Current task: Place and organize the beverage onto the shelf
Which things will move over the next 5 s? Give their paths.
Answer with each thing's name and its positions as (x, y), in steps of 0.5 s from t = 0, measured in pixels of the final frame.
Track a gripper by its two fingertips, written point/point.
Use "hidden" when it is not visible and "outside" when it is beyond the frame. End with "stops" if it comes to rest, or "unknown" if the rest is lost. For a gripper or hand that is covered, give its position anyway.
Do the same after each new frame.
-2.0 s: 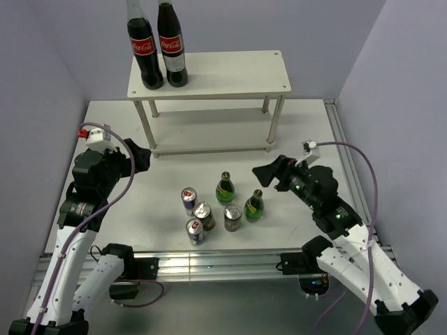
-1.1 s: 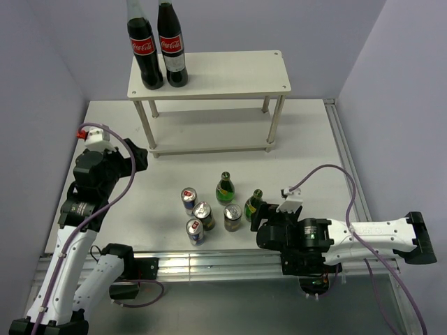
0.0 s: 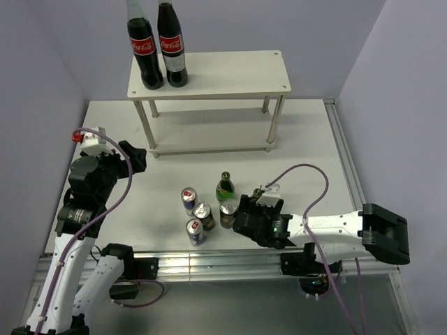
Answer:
green glass bottle: (254, 206) (254, 202) (254, 200) (257, 158) (261, 107) (264, 62) (265, 58) stops
robot's right gripper: (241, 205)/(265, 208) (243, 201)/(266, 205) (246, 198)/(266, 202) (245, 166)/(267, 169) (250, 84)/(277, 86) (259, 69)/(283, 71) (255, 64)/(279, 67) (255, 61)/(277, 67) (252, 63)/(278, 70) (250, 68)/(276, 75) (258, 93)/(283, 99)

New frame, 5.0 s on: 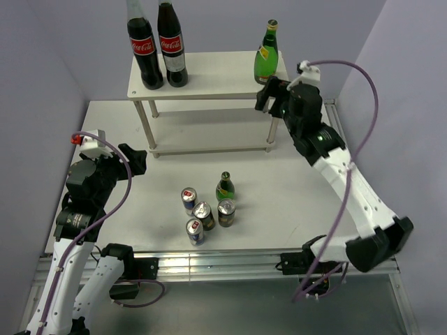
green glass bottle: (225, 189) (225, 189) (225, 189) (225, 189) (225, 189) (224, 188) (223, 190) (230, 185) (227, 125) (232, 84) (239, 71)
robot's right gripper: (258, 93)/(283, 99) (236, 169)/(259, 166) (234, 184)/(257, 181) (219, 185)/(241, 180) (213, 182)/(235, 177) (214, 174)/(229, 170) (219, 172)/(226, 171) (223, 168)/(230, 166) (221, 98)/(231, 95) (225, 52)/(236, 50) (233, 36)/(244, 36)

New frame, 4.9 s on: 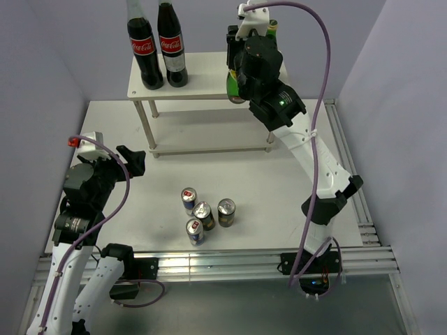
green glass bottle: (239, 72) (239, 64) (237, 59) (237, 59) (237, 59) (237, 59) hidden hidden (237, 59) stops
robot's left gripper: (118, 155)/(144, 152) (119, 155)/(144, 151) (119, 155)/(144, 151) (119, 155)/(144, 151) (119, 155)/(144, 151) (119, 155)/(144, 151) (119, 155)/(144, 151) (118, 155)/(144, 151) (118, 155)/(143, 151) (124, 156)/(148, 153) (140, 165)/(166, 158)
robot's right gripper: (234, 39)/(245, 38) (237, 28)/(247, 28) (233, 22)/(243, 22) (232, 19)/(242, 20) (230, 18)/(245, 19) (219, 28)/(250, 29) (216, 41)/(245, 41) (226, 48)/(256, 48) (228, 59)/(260, 59) (236, 121)/(265, 119) (228, 205)/(254, 200)

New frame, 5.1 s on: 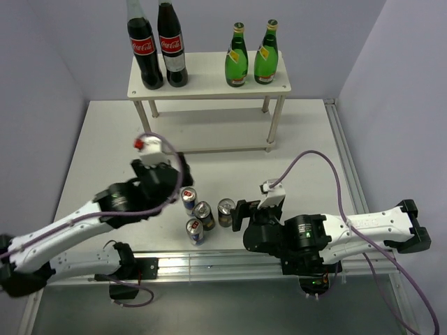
blue and silver Red Bull can: (195, 232) hidden (195, 232) (194, 229) (191, 228) (187, 226) hidden hidden hidden hidden hidden
black and yellow can: (204, 216) (204, 216) (204, 216) (207, 213) (206, 211) (205, 206) stops
robot's left gripper: (160, 171)/(187, 166) (188, 218)/(216, 220) (180, 235)/(207, 239) (180, 233)/(205, 232) (186, 226)/(209, 225) (189, 220)/(202, 219) (185, 230)/(200, 229) (175, 194)/(191, 194) (174, 153)/(189, 153) (167, 139)/(181, 137) (167, 134)/(180, 132)
robot's right gripper: (231, 210)/(257, 205) (236, 222)/(261, 217) (238, 224)/(263, 219) (238, 225)/(262, 221) (237, 228)/(261, 223) (237, 228)/(261, 223) (238, 229)/(262, 223) (238, 227)/(262, 222) (242, 224)/(266, 219) stops

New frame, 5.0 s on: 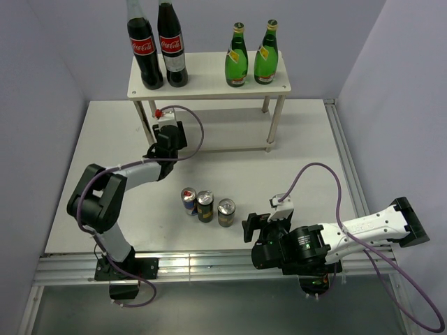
robot's left gripper: (167, 135)/(180, 133) (166, 123)/(179, 120) (163, 127)/(176, 125) (160, 128)/(180, 124) (161, 133)/(183, 129) (170, 140)/(195, 137) (175, 191)/(198, 192) (181, 207)/(203, 204) (175, 206)/(200, 203) (172, 213)/(197, 211) (168, 227)/(192, 225)

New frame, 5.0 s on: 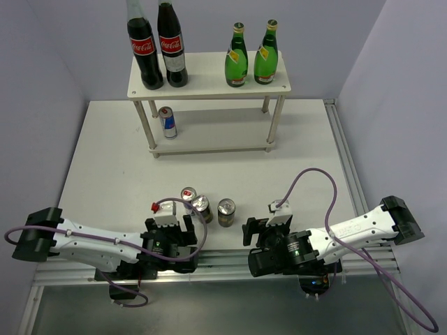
black and yellow can: (203, 209) (206, 206) (211, 204) (215, 200) stops
robot's left gripper: (168, 227)/(192, 225) (171, 216)/(195, 211) (173, 206)/(196, 201) (177, 198)/(200, 195) (182, 188)/(195, 186) (183, 181)/(197, 180) (184, 142)/(198, 140) (183, 128)/(196, 126) (183, 125)/(195, 124) (180, 125)/(197, 122) (177, 134)/(200, 130)

